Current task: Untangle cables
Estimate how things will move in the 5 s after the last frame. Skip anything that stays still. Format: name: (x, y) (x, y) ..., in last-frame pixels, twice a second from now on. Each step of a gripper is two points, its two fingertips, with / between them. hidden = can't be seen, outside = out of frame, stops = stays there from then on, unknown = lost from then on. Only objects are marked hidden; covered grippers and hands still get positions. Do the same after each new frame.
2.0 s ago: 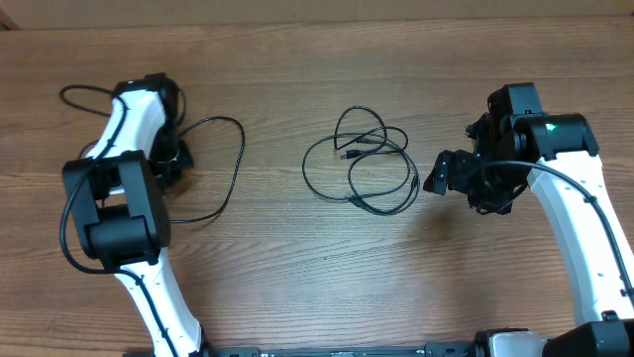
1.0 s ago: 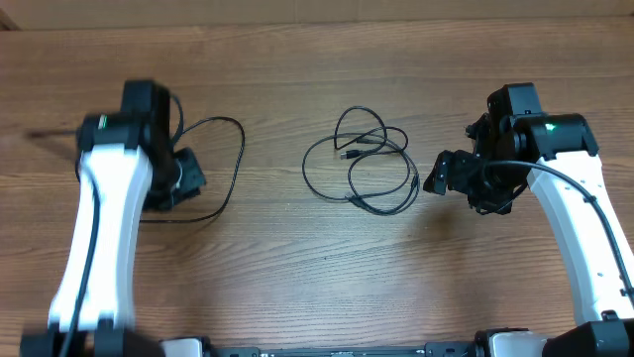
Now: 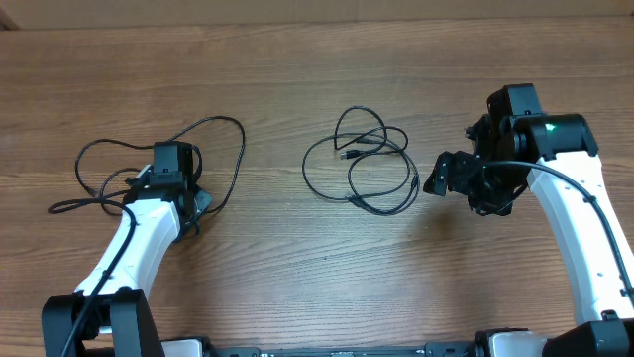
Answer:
long black cable with silver plug: (163, 171) (147, 174) (82, 179) (76, 186) (77, 188) stops
coiled black cable: (378, 169) (378, 169) (378, 169) (378, 169) (378, 169) (378, 169) hidden hidden hidden hidden (57, 225)
black USB cable: (358, 166) (358, 166) (358, 166) (358, 166) (358, 166) (358, 166) (358, 159) (360, 151) stops
robot's left gripper: (181, 217)/(188, 210) (110, 195)/(110, 195) (62, 178)/(83, 146) (223, 129)/(261, 123) (325, 76)/(368, 96) (373, 139)/(391, 152) (356, 84)/(356, 84) outside (82, 29)/(82, 28) (42, 78)/(42, 78) (28, 106)/(84, 73)
robot's right gripper: (429, 190)/(468, 203) (429, 191)/(468, 204) (429, 190)/(468, 204) (429, 192)/(469, 206) (484, 189)/(526, 225) stops

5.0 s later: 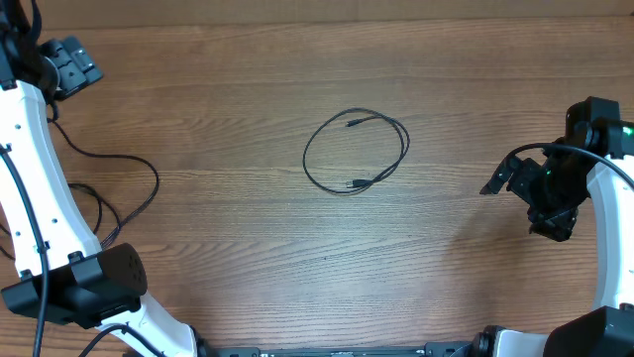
robot's left gripper: (28, 106)/(84, 73) (180, 67)/(232, 54) (322, 117)/(360, 148) (333, 155)/(363, 190) (328, 176)/(354, 207) (329, 180)/(353, 209) (331, 192)/(347, 210) (323, 195)/(323, 196) (340, 142)/(356, 155) (334, 181)/(352, 196) (333, 192)/(348, 202)

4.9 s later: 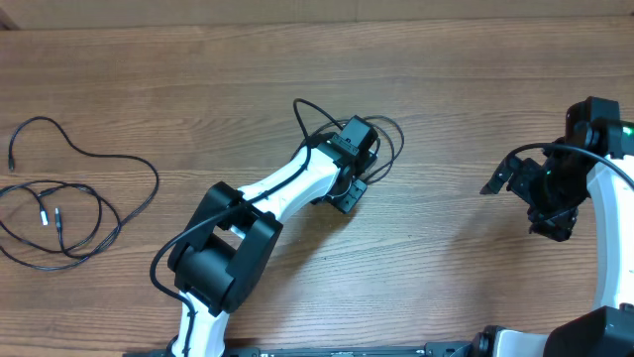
black USB cable: (356, 157) (351, 157) (319, 155) (207, 176) (139, 189) (138, 191) stops
robot's left gripper: (331, 190)/(349, 202) (339, 202)/(340, 203) (309, 131)/(309, 131) (65, 75)/(68, 75) (16, 95)/(42, 87) (119, 78)/(174, 66) (196, 110)/(232, 101) (208, 138)/(248, 119) (221, 151)/(254, 132) (217, 152)/(253, 132) (215, 159)/(252, 139)

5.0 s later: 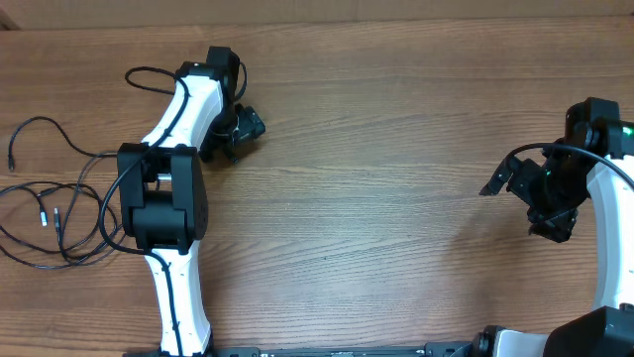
black USB cable: (136, 194) (136, 194) (136, 194) (136, 194) (136, 194) (136, 194) (136, 194) (136, 194) (136, 194) (126, 192) (76, 205)
robot's left gripper: (215, 159)/(252, 139) (223, 155)/(261, 135) (223, 158)/(259, 139) (220, 162)/(254, 147) (224, 161)/(245, 151) (228, 160)/(240, 154) (229, 159)/(239, 155) (231, 159)/(238, 156) (231, 157)/(234, 156) (201, 145)/(203, 144) (87, 166)/(89, 164)

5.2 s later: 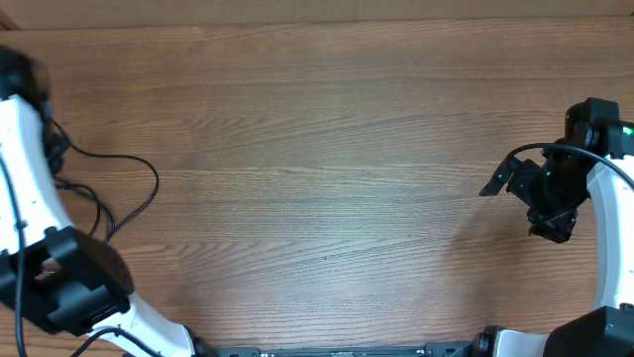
robot's left gripper: (38, 189)/(39, 187) (32, 208)/(64, 162) (133, 153)/(180, 128) (185, 175)/(238, 163) (178, 230)/(234, 218) (135, 244)/(198, 230) (127, 268)/(190, 249) (128, 275)/(190, 256) stops
robot's right gripper: (484, 196)/(528, 229) (484, 197)/(528, 230) (475, 162)/(515, 193) (424, 189)/(472, 204) (440, 216)/(493, 231) (473, 220)/(529, 231) (475, 220)/(531, 232) (475, 220)/(531, 232) (475, 220)/(531, 232) (476, 220)/(531, 232) (493, 185)/(549, 194)

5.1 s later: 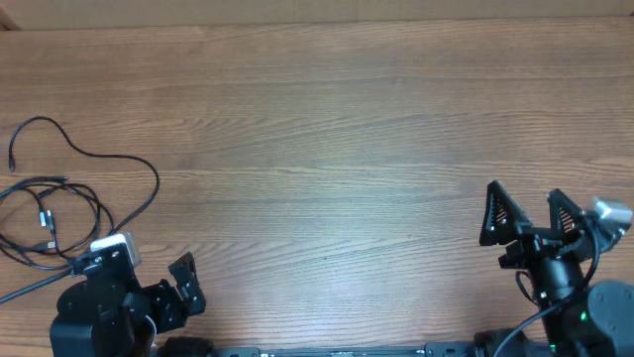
robot's left gripper: (129, 276)/(191, 256) (129, 276)/(191, 256) (129, 276)/(191, 256) (129, 276)/(191, 256) (129, 276)/(191, 256) (129, 276)/(191, 256) (127, 263)/(188, 242) (163, 216)/(213, 206) (159, 191)/(216, 195) (164, 193)/(223, 199) (177, 206)/(231, 210)
robot's right gripper: (494, 184)/(549, 191) (483, 185)/(533, 183) (466, 191)/(512, 192) (457, 198)/(506, 199) stops

